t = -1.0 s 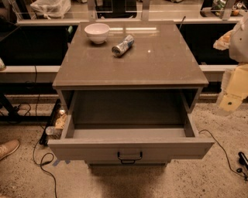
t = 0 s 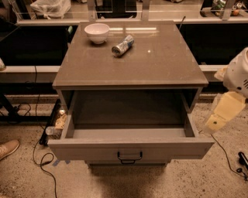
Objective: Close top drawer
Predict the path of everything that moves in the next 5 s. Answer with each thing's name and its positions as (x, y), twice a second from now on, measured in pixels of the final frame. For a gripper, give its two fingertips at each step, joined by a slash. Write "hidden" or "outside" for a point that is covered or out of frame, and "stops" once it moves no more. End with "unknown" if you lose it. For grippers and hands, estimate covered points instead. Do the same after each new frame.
grey drawer with black handle: (130, 128) (130, 128) (130, 128) (130, 128) (130, 128) (130, 128) (130, 128) (130, 125) (129, 119) (129, 118) (129, 115)
robot gripper with yellow fingers: (206, 132)/(215, 76) (195, 142)/(212, 102) (188, 151)/(201, 132) (191, 153)/(193, 149) (190, 153)/(192, 149) (190, 156)/(192, 152) (188, 159)/(190, 155) (183, 156)/(185, 152) (174, 147)/(176, 143) (173, 146)/(175, 143) (171, 141)/(172, 138)

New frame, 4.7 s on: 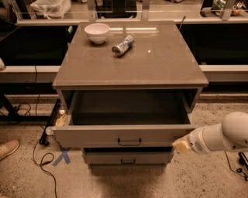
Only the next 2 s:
grey drawer with black handle: (129, 118) (129, 114) (129, 110) (129, 106) (129, 103)
robot gripper with yellow fingers: (173, 146)/(174, 143) (170, 139)/(171, 135) (167, 132)/(168, 128) (163, 125)/(164, 121) (159, 118)/(160, 114)

